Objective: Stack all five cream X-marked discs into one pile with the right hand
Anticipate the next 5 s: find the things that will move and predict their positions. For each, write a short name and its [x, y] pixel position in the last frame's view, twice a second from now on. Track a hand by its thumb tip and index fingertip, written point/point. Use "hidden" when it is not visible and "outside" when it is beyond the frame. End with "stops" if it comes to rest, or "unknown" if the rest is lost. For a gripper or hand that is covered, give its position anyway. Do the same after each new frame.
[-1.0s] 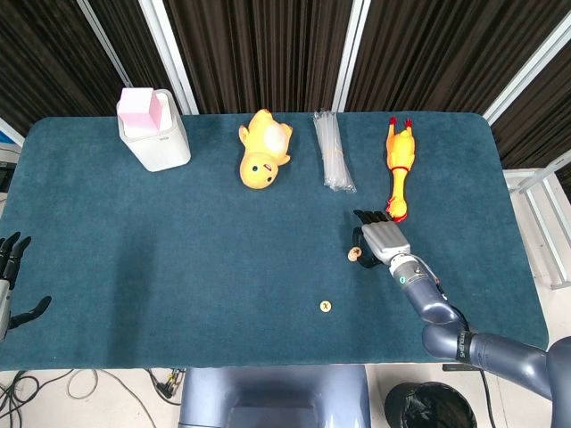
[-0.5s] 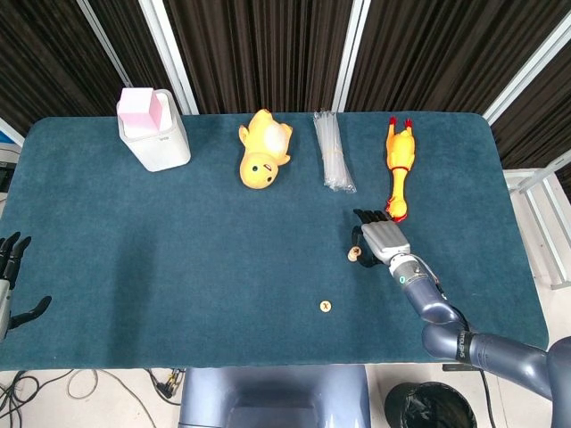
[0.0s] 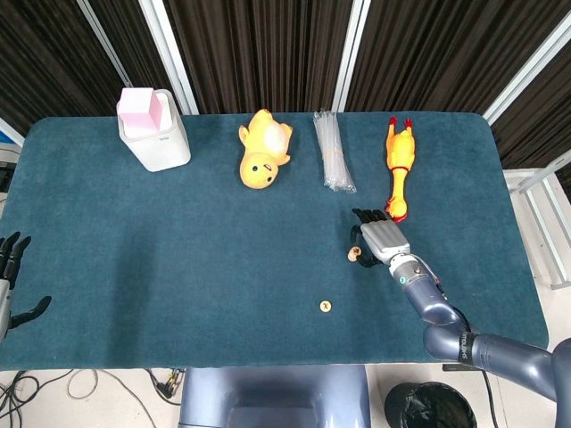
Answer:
cream X-marked disc: [326, 306] [326, 306] [326, 306] [326, 306] [326, 306] [326, 306] [326, 306] [326, 308] [327, 309] [327, 307] [331, 292]
right robot hand: [359, 258]/[353, 244] [349, 267]/[336, 241] [349, 296]/[332, 262] [343, 316]/[325, 282] [335, 315]/[322, 290] [333, 312]/[323, 293] [333, 317]/[323, 300] [329, 316]/[322, 301] [328, 316]/[322, 301] [329, 314]/[323, 300] [333, 299]/[327, 285]

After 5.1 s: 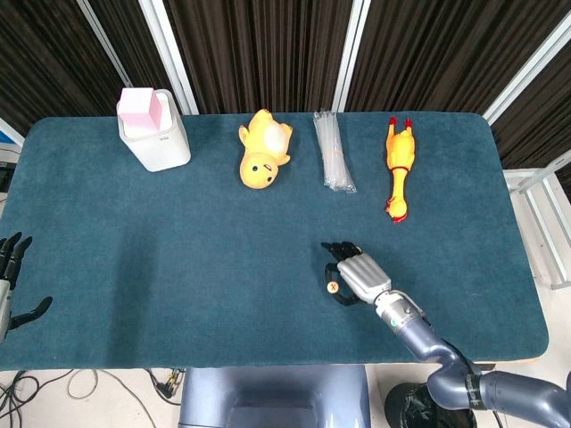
cream X-marked disc: [333, 287] [351, 255] [358, 248] stops
right robot hand: [335, 294]/[328, 280] [352, 263]/[348, 249] [360, 255]/[355, 241] [361, 258]/[357, 243] [359, 258]/[355, 244] [358, 258]/[353, 243] [357, 257]/[352, 242] [357, 256]/[348, 228] [381, 259]/[371, 212] [439, 281]/[439, 229] [473, 305]/[478, 255]

